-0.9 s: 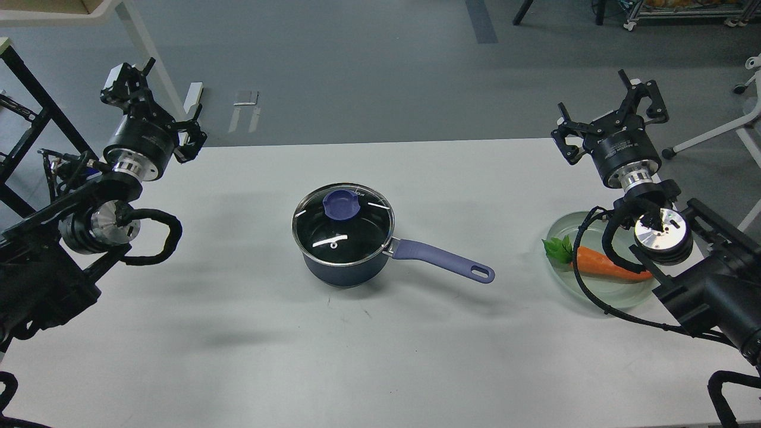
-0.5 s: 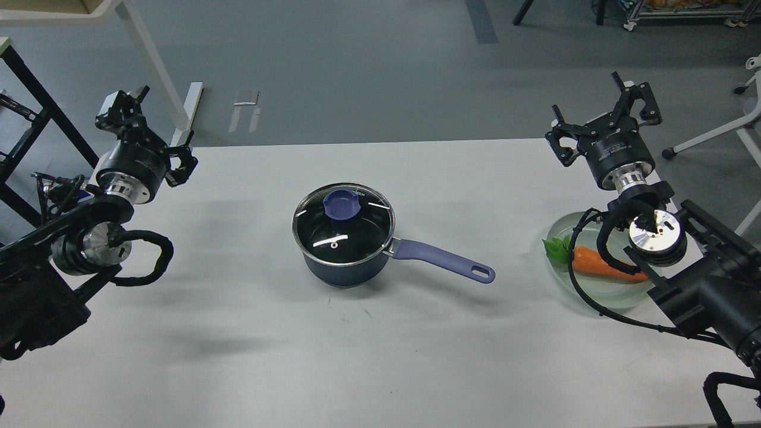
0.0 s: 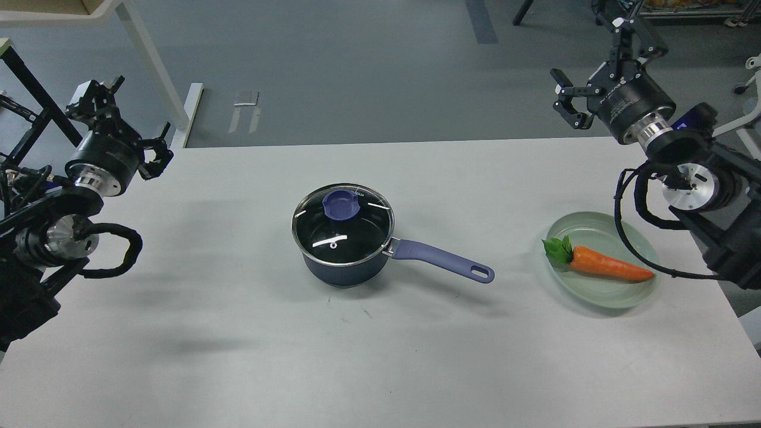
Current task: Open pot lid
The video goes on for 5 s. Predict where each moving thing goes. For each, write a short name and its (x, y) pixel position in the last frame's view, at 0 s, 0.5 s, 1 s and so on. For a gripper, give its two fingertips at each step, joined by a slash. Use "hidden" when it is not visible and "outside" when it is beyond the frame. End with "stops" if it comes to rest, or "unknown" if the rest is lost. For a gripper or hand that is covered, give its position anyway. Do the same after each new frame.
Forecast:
glass lid with blue knob: (344, 224) (344, 224) (344, 224) (344, 225) (343, 226) (342, 226) (341, 225) (340, 225) (340, 225) (308, 200) (207, 203)
robot's left gripper: (116, 80)/(160, 121) (119, 74)/(162, 116) (117, 61)/(156, 107) (123, 57)/(162, 103) (126, 48)/(164, 96) (221, 23)/(225, 69) (352, 160)/(319, 139) (356, 213)/(330, 178) (349, 219)/(335, 200) (342, 188)/(329, 173) (202, 194)/(187, 181)
robot's right gripper: (597, 17)/(553, 68) (432, 60)/(454, 95) (408, 253)/(435, 225) (414, 279)/(428, 254) (417, 276)/(426, 260) (422, 270)/(427, 262) stops

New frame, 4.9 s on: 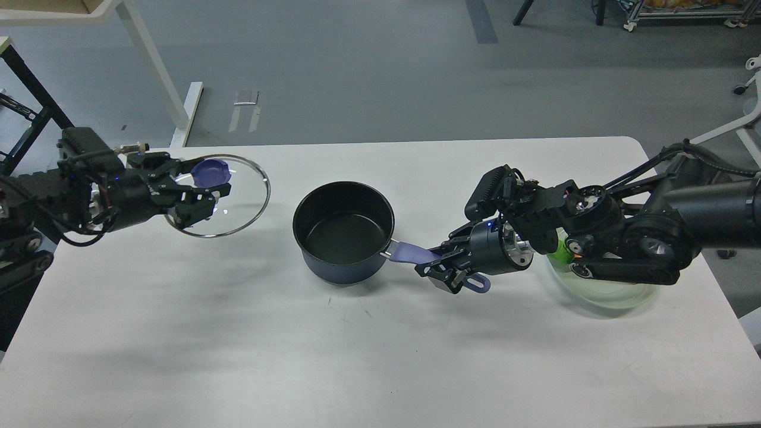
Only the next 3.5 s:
glass lid with blue knob: (218, 195) (166, 234) (154, 249) stops
robot's left gripper: (227, 181)/(213, 168) (153, 228)/(136, 216) (165, 237)/(131, 218) (160, 205)/(121, 190) (105, 60)/(79, 87) outside/(126, 46) (149, 7)/(182, 57) (172, 68)/(209, 110)
robot's right gripper: (421, 270)/(426, 262) (424, 264)/(429, 255) (425, 265)/(430, 256) (415, 265)/(435, 235) (429, 145)/(463, 126) outside outside (649, 19)/(600, 63)

